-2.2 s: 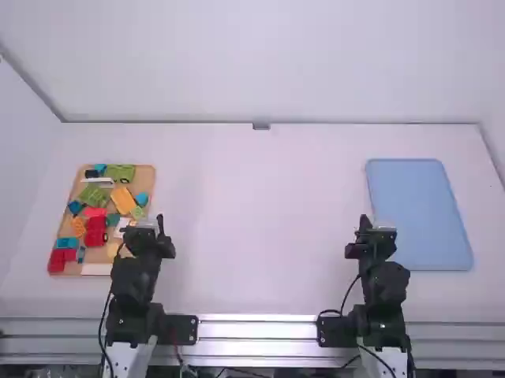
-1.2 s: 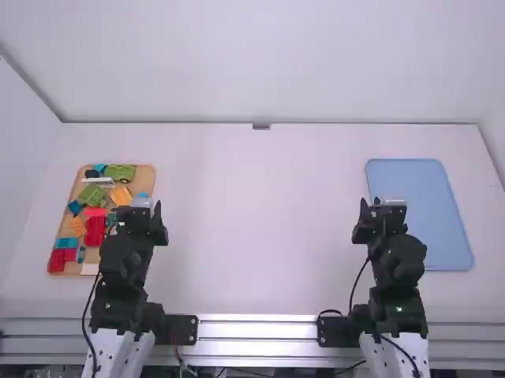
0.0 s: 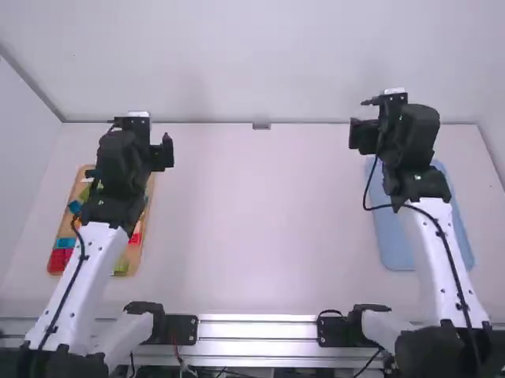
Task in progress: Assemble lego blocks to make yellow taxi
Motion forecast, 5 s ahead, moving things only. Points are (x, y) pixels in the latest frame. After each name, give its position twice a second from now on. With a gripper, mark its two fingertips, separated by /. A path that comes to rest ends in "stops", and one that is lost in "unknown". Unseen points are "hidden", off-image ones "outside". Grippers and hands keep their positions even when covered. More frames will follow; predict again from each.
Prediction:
yellow wheeled car base: hidden hidden hidden (123, 200) (123, 200) (123, 200) (123, 200) (123, 200) (215, 169) (233, 190) (263, 224)
robot's left gripper: (128, 134)/(166, 135) (96, 144)/(136, 131) (82, 172)/(116, 155) (103, 192)/(133, 178) (107, 208)/(128, 196) (114, 212)/(136, 200) (118, 214)/(136, 204) (115, 208)/(131, 200) (156, 168)/(175, 171) (242, 199)/(246, 215) (252, 215)/(251, 232)
robot's right gripper: (353, 119)/(392, 114) (339, 112)/(378, 104) (329, 110)/(368, 100) (324, 111)/(363, 101) (324, 111)/(363, 101) (321, 112)/(359, 101) (320, 112)/(358, 101) stops

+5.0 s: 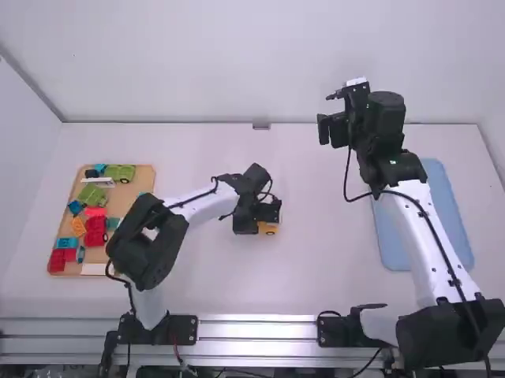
robot's left gripper: (252, 215)/(251, 232) (252, 216)/(251, 235) (248, 205)/(249, 235) (193, 167)/(219, 185) (124, 195)/(159, 184) (102, 212)/(135, 201) (111, 220)/(129, 217) (122, 224)/(137, 222) (127, 229)/(139, 227) stops

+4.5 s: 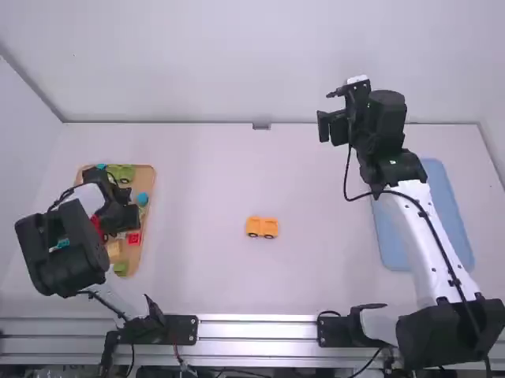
robot's left gripper: (127, 229)/(140, 227) (130, 231)/(142, 230) (128, 232)/(139, 230) (122, 224)/(136, 220) (126, 226)/(138, 223) (127, 229)/(140, 225) (128, 230)/(141, 226) (133, 231)/(141, 229) (135, 220)/(144, 217) (191, 192)/(200, 189) (207, 201)/(213, 193)

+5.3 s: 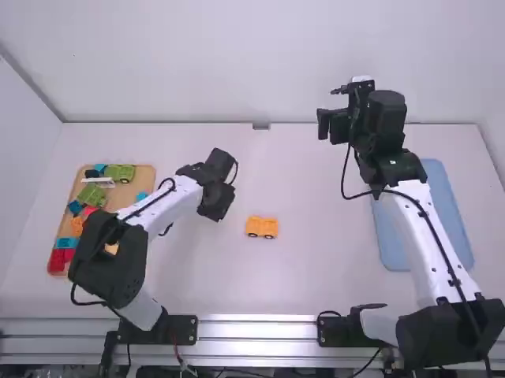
robot's left gripper: (222, 211)/(226, 203) (226, 225)/(228, 216) (227, 225)/(228, 217) (226, 230)/(228, 218) (229, 224)/(230, 219) (225, 236)/(232, 207) (213, 215)/(227, 187) (208, 177)/(240, 170) (212, 166)/(236, 185) (234, 187)/(225, 218) (221, 190)/(214, 222)
robot's right gripper: (319, 111)/(357, 104) (318, 108)/(356, 101) (318, 109)/(356, 102) (318, 109)/(356, 102) (316, 116)/(353, 108) (305, 128)/(339, 111) (304, 134)/(337, 117) (300, 156)/(326, 131) (279, 167)/(300, 137) (276, 184)/(289, 150) (273, 201)/(278, 166)

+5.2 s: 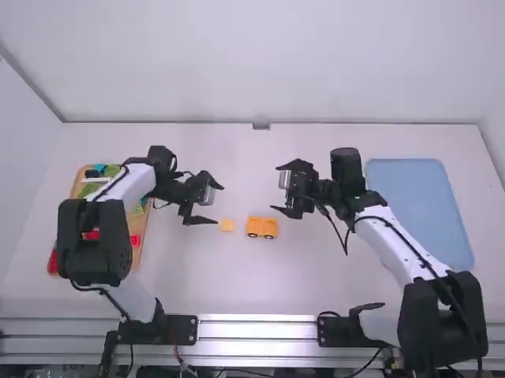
small yellow brick: (226, 225) (226, 225) (226, 225) (227, 225) (230, 223) (243, 224) (252, 224) (256, 222) (255, 228) stops
robot's left gripper: (223, 190)/(217, 222) (226, 202)/(226, 231) (228, 208)/(228, 236) (228, 219)/(229, 232) (228, 224)/(229, 232) (247, 217)/(246, 226) (252, 219)/(251, 227) (258, 217)/(257, 226) (256, 224)/(255, 233) stops
robot's right gripper: (272, 205)/(277, 169) (265, 210)/(270, 175) (271, 216)/(274, 183) (271, 218)/(273, 187) (273, 224)/(276, 193) (267, 241)/(273, 210) (264, 239)/(270, 212) (261, 238)/(264, 217) (264, 235)/(266, 219) (262, 239)/(262, 223) (262, 238)/(261, 222)

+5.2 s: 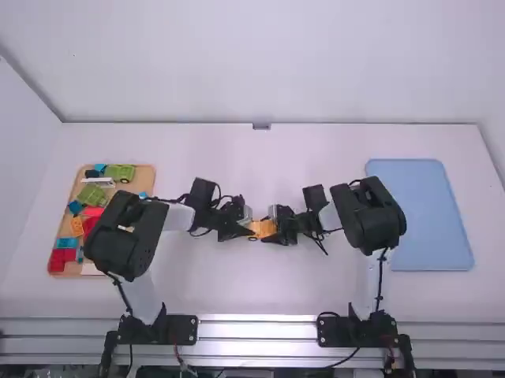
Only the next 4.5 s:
robot's left gripper: (253, 224)/(254, 232) (253, 223)/(254, 232) (253, 221)/(254, 235) (253, 224)/(254, 231) (253, 218)/(253, 237) (256, 215)/(256, 215) (257, 229)/(257, 229) (255, 230)/(255, 230) (255, 225)/(255, 225) (239, 186)/(240, 190)

